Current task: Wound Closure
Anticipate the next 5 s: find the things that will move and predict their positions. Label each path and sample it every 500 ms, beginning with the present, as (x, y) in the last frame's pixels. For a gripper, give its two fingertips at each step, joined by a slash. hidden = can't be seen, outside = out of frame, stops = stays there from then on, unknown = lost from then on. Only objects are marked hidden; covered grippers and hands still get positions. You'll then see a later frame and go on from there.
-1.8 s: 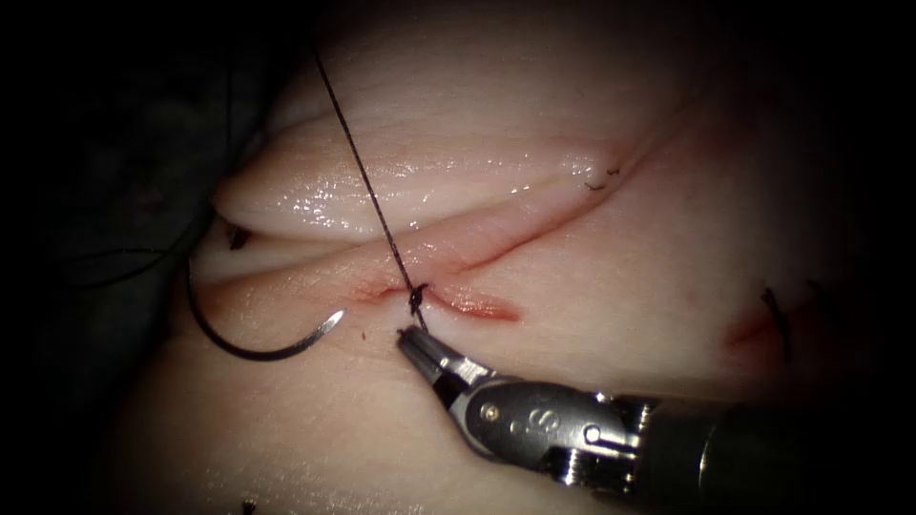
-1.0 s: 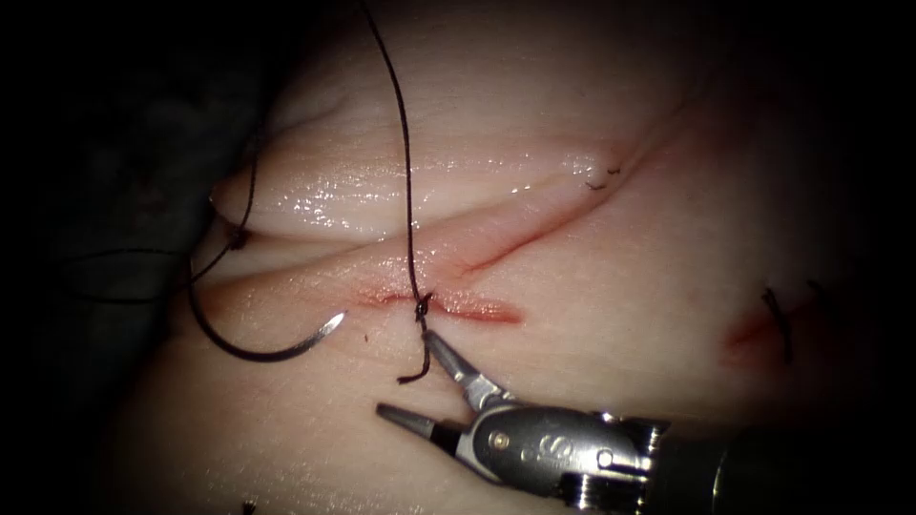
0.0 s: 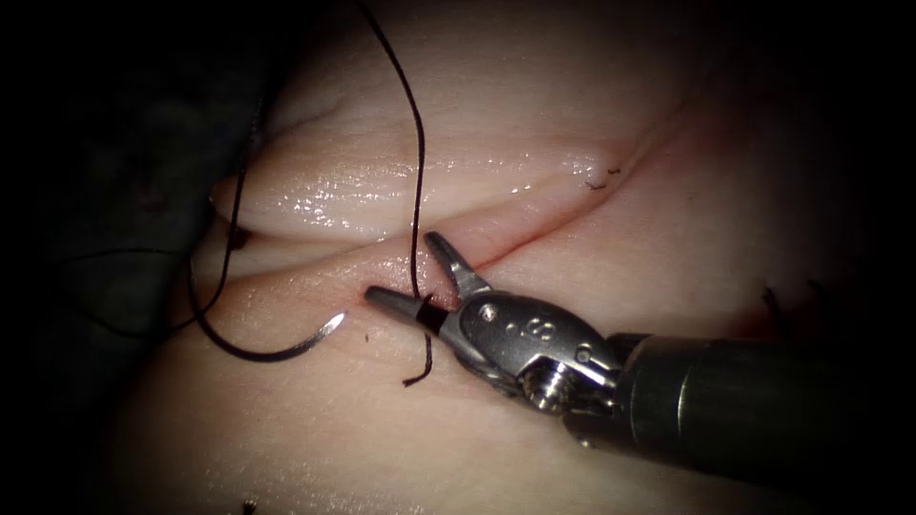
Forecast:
curved suture needle: (253, 328) (253, 328) (253, 328) (253, 328) (253, 328) (253, 329) (278, 286) (302, 243) (289, 247) (283, 249) (282, 243)
long black suture thread: (273, 172) (270, 172) (268, 172) (267, 172) (281, 157) (305, 133) (367, 92) (429, 50) (460, 63) (551, 99) (503, 181)
right gripper: (428, 233)/(366, 293) (407, 218)/(345, 276) (395, 210)/(333, 267) (388, 207)/(327, 263) (426, 220)/(366, 278) (494, 243)/(435, 305) (542, 271)/(481, 330) (590, 299)/(527, 356) (563, 311)/(500, 368) (541, 320)/(478, 379) (537, 328)/(474, 386)

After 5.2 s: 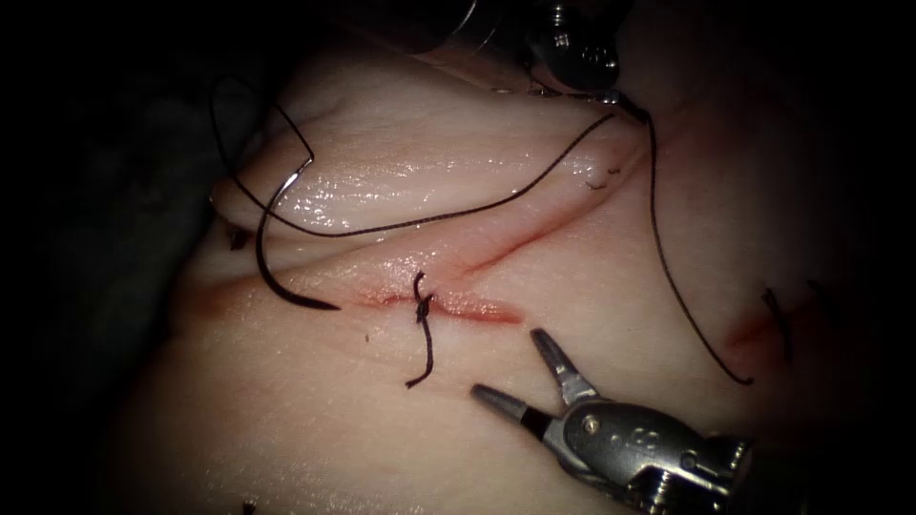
long black suture thread: (484, 215) (471, 225) (458, 236) (458, 224) stops
short black suture tail: (421, 369) (421, 369) (421, 369) (421, 369) (421, 369) (421, 369) (421, 369) (421, 369) (424, 369) (421, 357) (411, 352)
left gripper: (648, 114)/(644, 122) (568, 76)/(575, 128) (488, 37)/(507, 134) (484, 39)/(512, 135) (475, 61)/(505, 162) (452, 162)/(473, 246) (429, 262)/(441, 330) (406, 362)/(409, 415) (418, 378)/(419, 392) (410, 357)/(412, 371) (401, 346)/(403, 361)
right gripper: (535, 330)/(472, 389) (531, 333)/(468, 393) (527, 336)/(464, 396) (528, 350)/(488, 389) (531, 368)/(518, 381) (526, 361)/(507, 390) (520, 355)/(496, 400) (515, 349)/(485, 409) (511, 349)/(479, 409) (487, 338)/(460, 398) (424, 305)/(404, 373)

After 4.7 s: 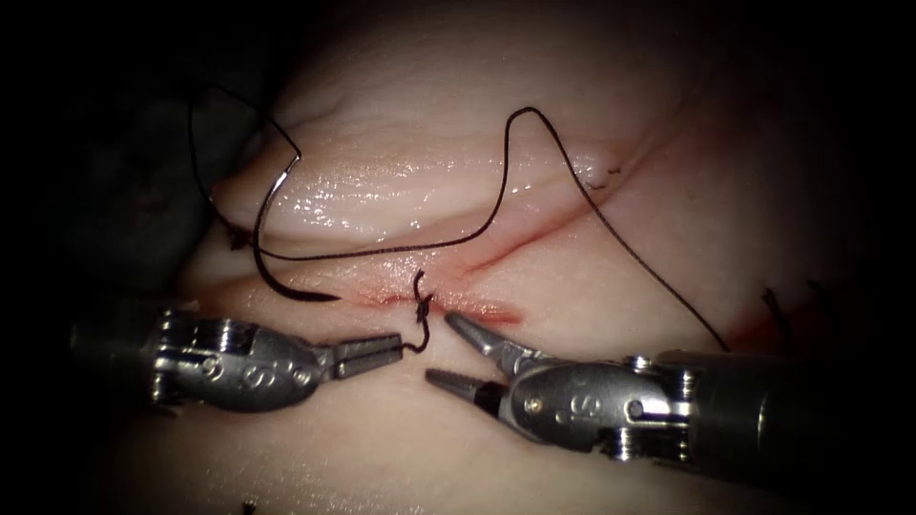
short black suture tail: (415, 346) (409, 355) (410, 360) (411, 361) (407, 375) (377, 401) (341, 422) (259, 398) (215, 385) stops
left gripper: (401, 339)/(402, 353) (402, 351)/(403, 367) (407, 360)/(408, 375) (410, 365)/(412, 380) (407, 383)/(407, 399) (370, 400)/(372, 424) (326, 402)/(331, 441) (245, 335)/(256, 401) (169, 286)/(182, 353) (136, 253)/(149, 311) (293, 261)/(301, 315)
right gripper: (448, 315)/(426, 375) (408, 298)/(390, 372) (377, 282)/(356, 359) (358, 288)/(345, 326) (372, 285)/(354, 345) (456, 314)/(427, 391) (572, 363)/(538, 438) (575, 370)/(540, 444) stops

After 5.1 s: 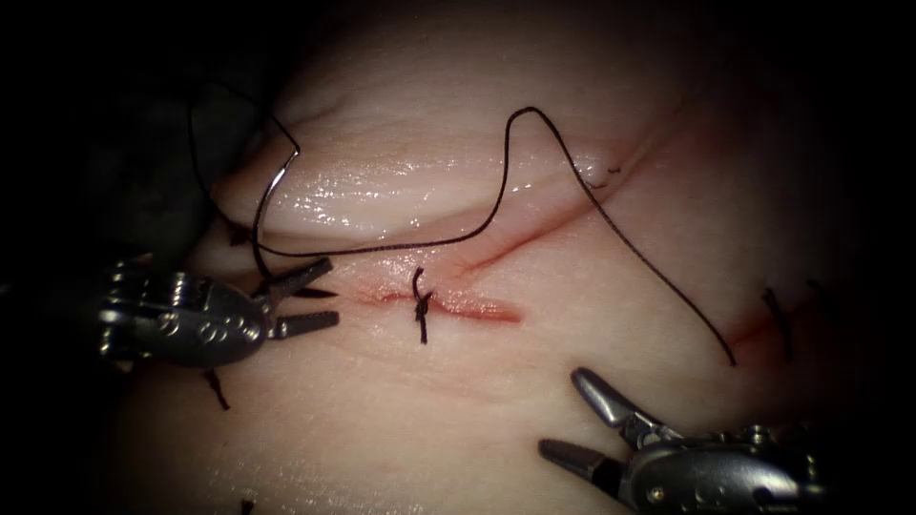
curved suture needle: (275, 232) (275, 232) (265, 216) (326, 187) (520, 152) (591, 191) (547, 235) (532, 256) (535, 260) stops
long black suture thread: (458, 220) (458, 220) (444, 217) (484, 200) (595, 158) (614, 196) (591, 234) (581, 249) stops
left gripper: (331, 265)/(338, 318) (322, 267)/(326, 335) (323, 260)/(325, 285) (385, 246)/(385, 273) (575, 222)/(569, 253) (627, 262)/(617, 285) (576, 312)/(566, 336) (558, 335)/(548, 360) (562, 341)/(553, 366) (566, 346)/(557, 372) (564, 308)/(542, 394)
right gripper: (577, 372)/(540, 448) (572, 373)/(537, 448) (567, 376)/(531, 451) (588, 368)/(542, 452) (650, 286)/(594, 386) (724, 234)/(670, 338) (661, 191)/(627, 276) (609, 174)/(587, 246) (565, 176)/(550, 236) (521, 178)/(513, 227) (514, 188)/(508, 214)

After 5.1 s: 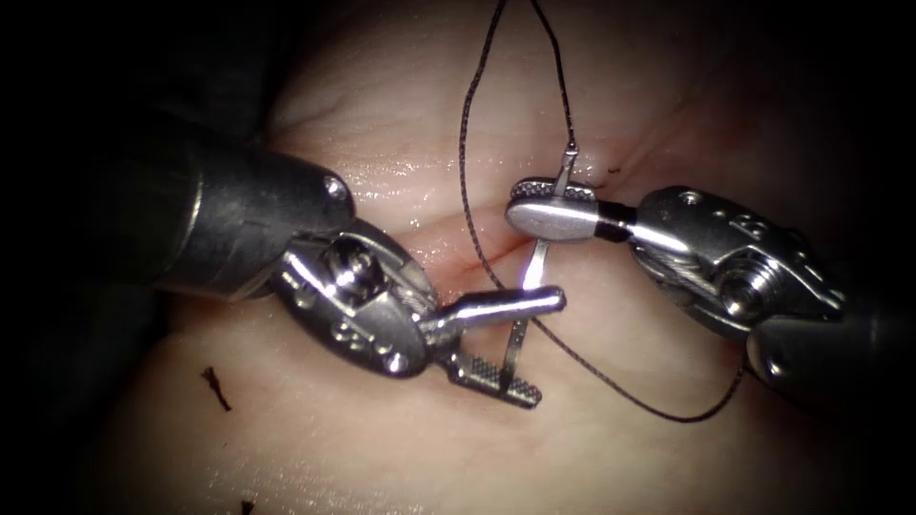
curved suture needle: (537, 266) (580, 219) (590, 202) (603, 199) (612, 203) (601, 227) (591, 259) (604, 266) (639, 268) (685, 269) (747, 268)
long black suture thread: (575, 249) (635, 236) (648, 285) (583, 270) (451, 222) (371, 142) (356, 106) (334, 136) (362, 136) (373, 139) (357, 147)
left gripper: (564, 298)/(538, 399) (548, 289)/(532, 431) (637, 303)/(630, 402) (616, 322)/(612, 380) (450, 228)/(450, 246) (322, 60)/(322, 76) outside (173, 73)/(213, 162) (154, 148)/(192, 233) (143, 193)/(179, 276) outside
right gripper: (514, 190)/(508, 212) (584, 114)/(570, 145) (598, 94)/(580, 120) (614, 96)/(595, 119) (624, 100)/(606, 124) (607, 122)/(591, 149) (590, 153)/(577, 184) (605, 162)/(592, 191) (645, 166)/(633, 194) (699, 169)/(687, 196) (772, 171)/(759, 196)

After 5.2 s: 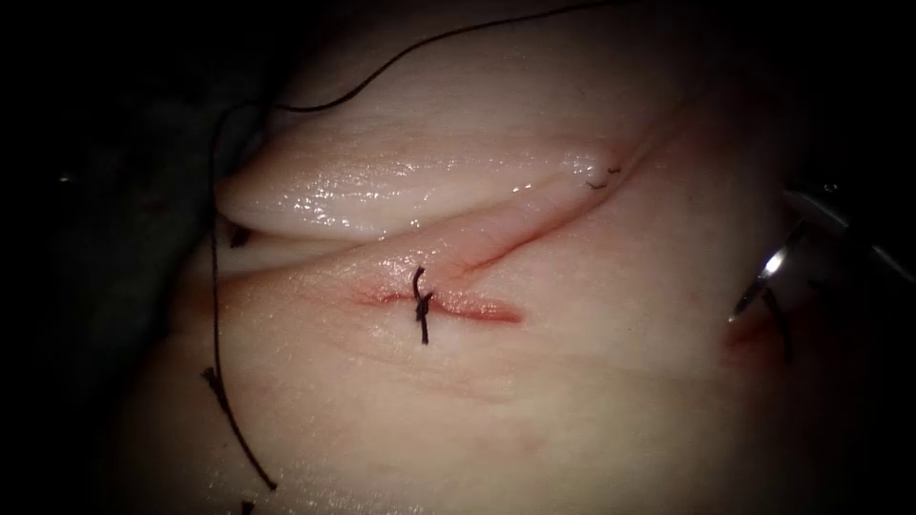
curved suture needle: (771, 267) (683, 272) (594, 276) (537, 272) (525, 256) (509, 245) (491, 245) (478, 256) (469, 272) (458, 298) (446, 325)
long black suture thread: (351, 150) (362, 164) (373, 178) (376, 186) (368, 186) (362, 190) (358, 195) (354, 202) (353, 211) (352, 221) (351, 230)
left gripper: outside outside outside (394, 310)/(405, 341) (470, 330)/(479, 357) (487, 342)/(493, 367) (469, 350)/(475, 374) (462, 355)/(469, 381) (456, 356)/(464, 383) (448, 354)/(455, 381) (440, 353)/(446, 380)
right gripper: (801, 172)/(787, 196) (702, 174)/(688, 200) (602, 176)/(589, 204) (537, 174)/(524, 202) (524, 164)/(510, 194) (503, 160)/(491, 190) (480, 168)/(471, 197) (465, 188)/(457, 215) (458, 211)/(450, 237) (453, 240)/(446, 264) (448, 270)/(441, 291)

